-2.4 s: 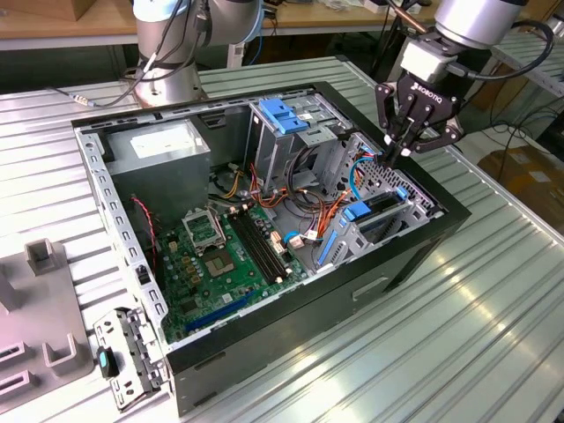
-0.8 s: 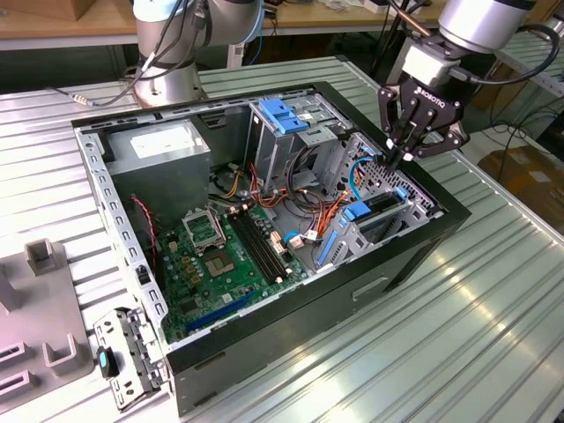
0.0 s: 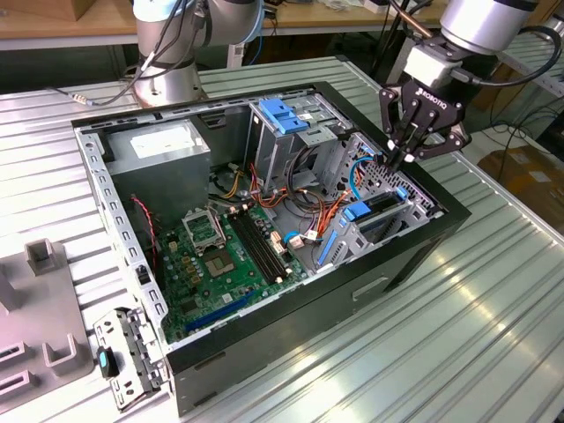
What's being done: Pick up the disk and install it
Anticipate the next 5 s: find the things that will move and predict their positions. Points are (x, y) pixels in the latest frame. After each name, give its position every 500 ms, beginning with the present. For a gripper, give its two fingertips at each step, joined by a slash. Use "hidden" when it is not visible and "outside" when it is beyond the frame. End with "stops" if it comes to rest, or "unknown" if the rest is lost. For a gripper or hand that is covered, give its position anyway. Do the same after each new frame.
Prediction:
power cable with black connector: (378, 164) (378, 164) (377, 164) (375, 165) (375, 165) (377, 168) (380, 171) (380, 174) stops
gripper: (392, 163)/(396, 166) (392, 164)/(396, 166) (390, 164)/(394, 167) (390, 164)/(394, 167) (389, 165)/(392, 168) (388, 166)/(392, 169) (394, 172)/(398, 175) (392, 175)/(396, 178) stops

